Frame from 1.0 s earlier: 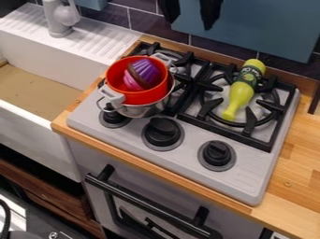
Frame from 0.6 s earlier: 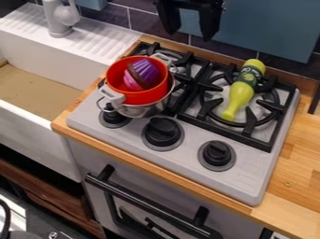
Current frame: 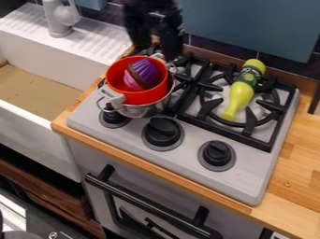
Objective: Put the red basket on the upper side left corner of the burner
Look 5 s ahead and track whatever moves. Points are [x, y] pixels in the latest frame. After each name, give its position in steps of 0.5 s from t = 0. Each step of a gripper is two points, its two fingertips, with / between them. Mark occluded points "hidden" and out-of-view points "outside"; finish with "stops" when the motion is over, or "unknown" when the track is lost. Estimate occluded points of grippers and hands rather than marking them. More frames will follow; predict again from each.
red pot with grey handles: [137, 81] [137, 82] [137, 82] [135, 82] [136, 75] [137, 67] [141, 54] [152, 31] [163, 33] [167, 27] [176, 25]
purple and pink toy cupcake: [141, 75] [141, 75] [140, 75] [139, 75] [138, 66] [136, 55] [135, 42] [145, 18] [154, 27] [157, 23] [167, 23]
black robot gripper: [142, 49]/[171, 60] [132, 66]/[161, 78] [127, 76]/[154, 92] [133, 87]/[155, 107] [139, 77]/[155, 94] [144, 63]/[155, 73] [149, 49]/[156, 56] [164, 23]/[171, 29] [182, 29]/[189, 32] [189, 21]/[197, 23] [197, 19]/[206, 21]

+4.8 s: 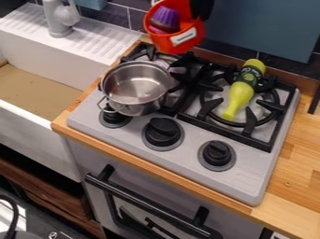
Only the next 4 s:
red pot with grey handles: [174, 24] [178, 27] [175, 34] [175, 42] [174, 46] stops
purple and pink toy cupcake: [165, 22] [168, 25] [166, 33] [166, 40] [166, 42] stops
black robot gripper: [195, 18]/[204, 21] [198, 21]/[207, 23] [196, 29]/[203, 31] [196, 37]/[204, 39] [195, 37]/[213, 38] [193, 33]/[226, 34] [195, 29]/[237, 28] [186, 28]/[228, 28] [172, 27]/[214, 29]

